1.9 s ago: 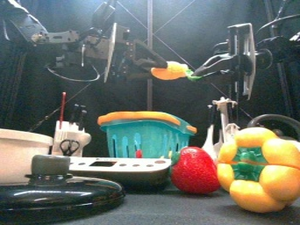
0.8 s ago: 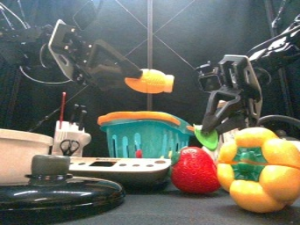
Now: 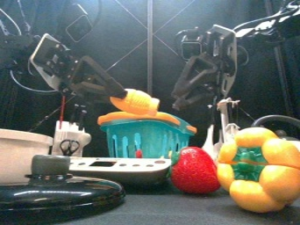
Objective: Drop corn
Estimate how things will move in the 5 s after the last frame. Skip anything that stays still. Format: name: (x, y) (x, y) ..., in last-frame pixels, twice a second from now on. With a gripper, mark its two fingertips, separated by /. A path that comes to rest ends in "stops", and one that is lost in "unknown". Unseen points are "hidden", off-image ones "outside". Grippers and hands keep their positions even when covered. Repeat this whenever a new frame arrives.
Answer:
yellow toy corn: (135, 102) (115, 105) (114, 105) (113, 104) (115, 102) (124, 101) (128, 99) (131, 97) (138, 105) (152, 117) (169, 132)
robot's left gripper: (117, 94)/(110, 86) (101, 95)/(94, 87) (99, 95)/(92, 86) (99, 95)/(92, 86) (101, 94)/(94, 85) (109, 93)/(103, 84) (116, 87)/(111, 78) (116, 88)/(111, 78) (117, 92)/(115, 80) (95, 114)/(92, 102) (68, 132)/(62, 126)
robot's right gripper: (176, 82)/(178, 102) (145, 94)/(152, 112) (145, 106)/(153, 120) (156, 109)/(165, 121) (161, 95)/(168, 109) (154, 68)/(155, 88) (140, 81)/(143, 100) (138, 84)/(141, 99) (138, 85)/(143, 101) (164, 114)/(168, 129) (177, 130)/(183, 142)

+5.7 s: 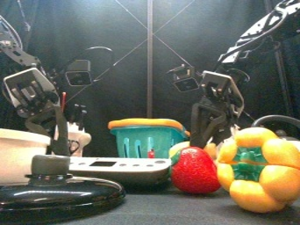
yellow toy corn: (193, 152) (196, 153) (198, 155) (201, 156) (188, 146) (175, 135) (154, 118) (142, 129) (142, 143) (142, 158) (153, 166)
white toy cooktop: (108, 173) (112, 173) (116, 173) (120, 173) (130, 172) (140, 171) stops
red toy strawberry: (195, 170) (199, 170) (202, 170) (206, 171) (206, 171) (206, 171) (206, 171) (206, 171) (206, 171) (206, 171) (215, 171)
robot's left gripper: (67, 146)/(63, 141) (73, 149)/(69, 145) (75, 149)/(71, 145) (78, 148)/(74, 145) (83, 149)/(81, 146) (89, 131)/(87, 127) (78, 103)/(76, 99) (78, 88)/(73, 84) (70, 74)/(62, 67) stops
robot's right gripper: (192, 141)/(200, 149) (192, 143)/(202, 151) (194, 134)/(204, 143) (196, 149)/(206, 156) (179, 145)/(190, 152) (174, 125)/(184, 136) (160, 91)/(170, 116) (133, 102)/(151, 131) (136, 124)/(162, 143) (124, 138)/(161, 152) (137, 141)/(180, 156)

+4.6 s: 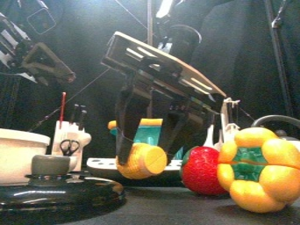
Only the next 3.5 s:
yellow toy corn: (142, 162) (156, 168) (153, 171) (151, 174) stops
red toy strawberry: (206, 171) (218, 171) (221, 171) (224, 171) stops
black pot lid with gray knob: (49, 193) (49, 193) (49, 193) (49, 193) (49, 193) (38, 193) (17, 193) (11, 194)
robot's left gripper: (70, 75)/(63, 67) (70, 74)/(63, 67) (69, 76)/(62, 69) (69, 76)/(62, 69) (68, 77)/(62, 69) (67, 78)/(61, 71) (66, 80)/(59, 73) (65, 75)/(58, 67)
robot's right gripper: (126, 139)/(164, 153) (138, 141)/(182, 156) (130, 138)/(182, 157) (118, 96)/(164, 123) (109, 107)/(116, 113) (91, 135)/(96, 138) (45, 122)/(51, 126) (55, 99)/(70, 109)

